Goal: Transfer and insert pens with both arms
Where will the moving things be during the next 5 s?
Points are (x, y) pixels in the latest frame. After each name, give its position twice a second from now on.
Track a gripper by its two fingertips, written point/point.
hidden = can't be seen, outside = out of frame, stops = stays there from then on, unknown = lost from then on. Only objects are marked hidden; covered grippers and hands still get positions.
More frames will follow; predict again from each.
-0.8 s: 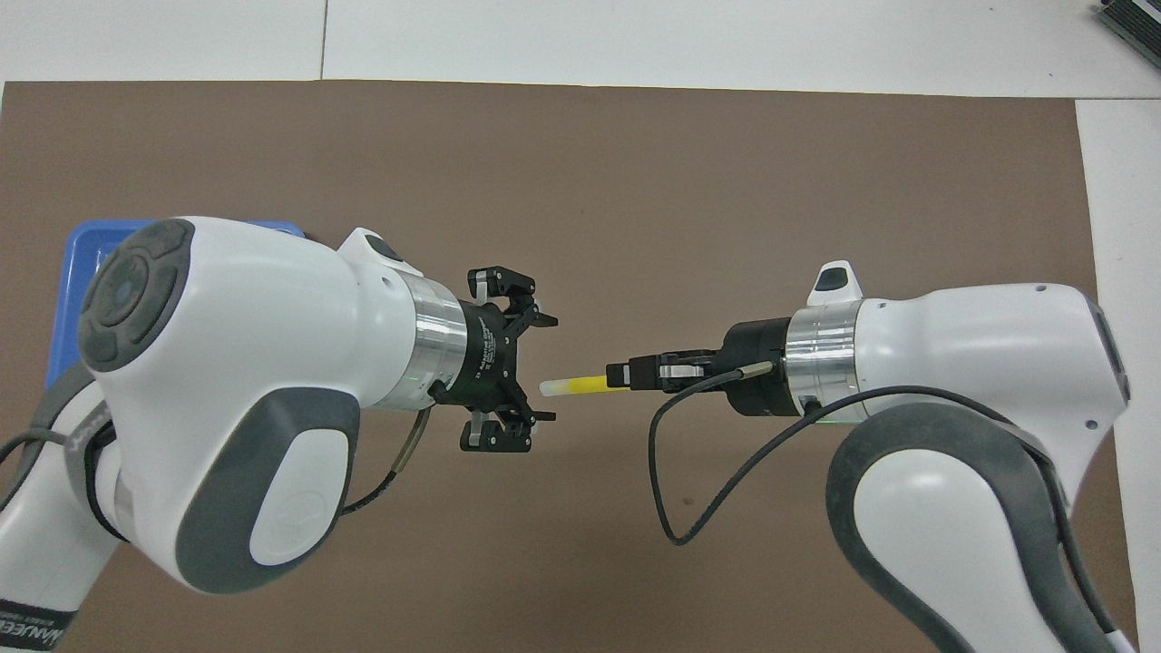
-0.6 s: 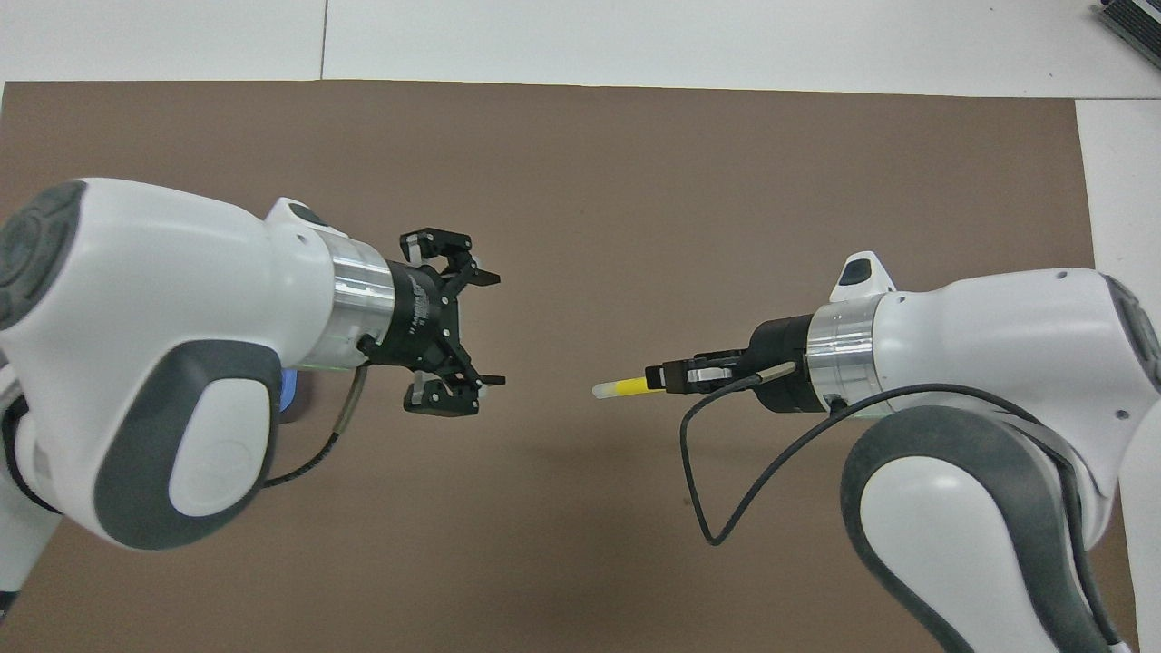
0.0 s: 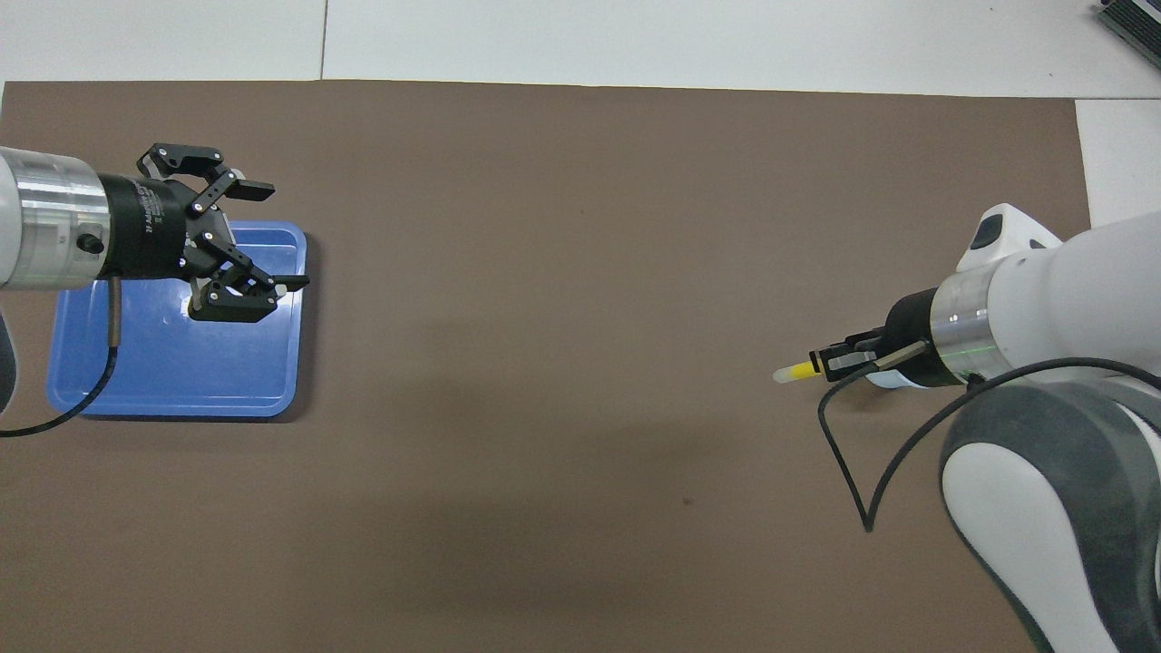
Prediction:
yellow pen: (816, 366) (913, 355) (924, 347) (927, 346) (918, 353) (912, 357) (906, 355) stops
robot's left gripper: (261, 189)/(295, 273) (230, 180)/(256, 270) (205, 211)/(189, 301) (190, 270)/(126, 334) (163, 317)/(72, 338) (151, 321)/(48, 329) (167, 322)/(69, 329) (179, 320)/(82, 325) (186, 288)/(94, 296) (194, 298)/(103, 305) (182, 287)/(88, 294)
robot's right gripper: (837, 356)/(822, 361) (934, 344)/(918, 350) (974, 324)/(958, 331) (958, 331)/(943, 338) (946, 339)/(932, 345) (934, 341)/(921, 346) (934, 339)/(914, 347) (972, 325)/(907, 351) (996, 312)/(925, 340) (1019, 299)/(941, 319) (1036, 290)/(953, 304)

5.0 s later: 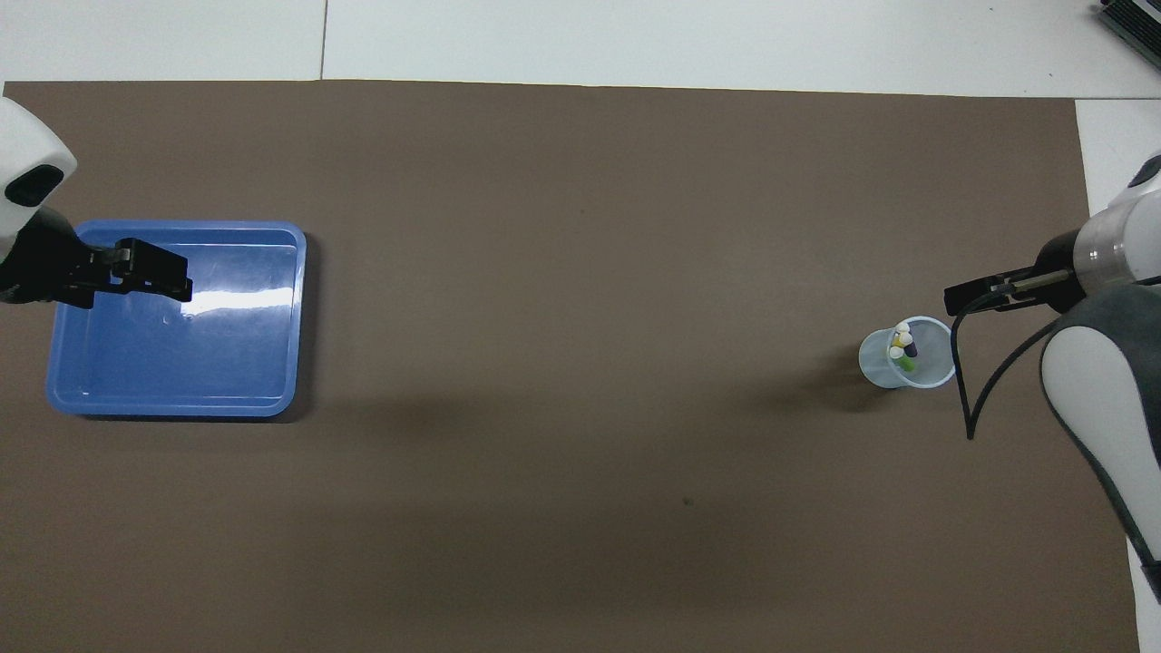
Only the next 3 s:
robot's left gripper: (182, 288)/(89, 295) (185, 274)/(93, 281) (189, 273)/(97, 279) (171, 284)/(73, 288) (152, 281)/(53, 288) stops
robot's right gripper: (1034, 291)/(952, 305) (1056, 294)/(968, 308) (1074, 299)/(985, 311) (1077, 297)/(985, 305) (1056, 299)/(963, 302) stops

